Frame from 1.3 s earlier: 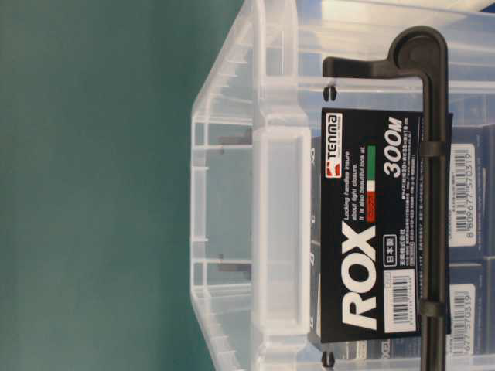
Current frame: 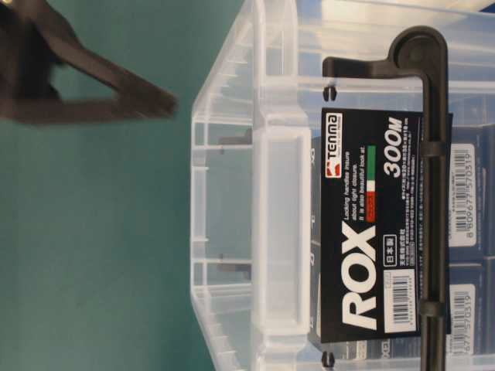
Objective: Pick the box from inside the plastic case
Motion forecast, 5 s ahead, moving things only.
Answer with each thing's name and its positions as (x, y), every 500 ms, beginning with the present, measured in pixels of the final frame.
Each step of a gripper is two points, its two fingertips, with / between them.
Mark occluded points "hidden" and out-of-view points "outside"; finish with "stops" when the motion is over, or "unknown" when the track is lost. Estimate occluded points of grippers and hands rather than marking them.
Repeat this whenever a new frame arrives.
small dark box with white label: (373, 185) (373, 185) (373, 185) (373, 185) (373, 185) (364, 188) (204, 182) hidden hidden hidden (349, 6)
black robot gripper: (176, 107)/(166, 104) (246, 162)/(227, 157) (326, 190)/(295, 181) (383, 181)/(348, 176) (403, 185)/(366, 180) (394, 192)/(360, 187) (218, 190)/(205, 184) outside outside outside (357, 2)/(340, 8)

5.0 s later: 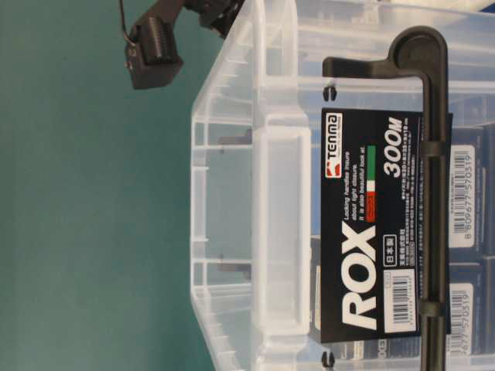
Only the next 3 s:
small dark box with white label: (348, 6) (363, 9) stops
black robot gripper: (356, 2)/(339, 8) (371, 3)/(350, 11) (370, 0)/(337, 14) outside outside outside outside

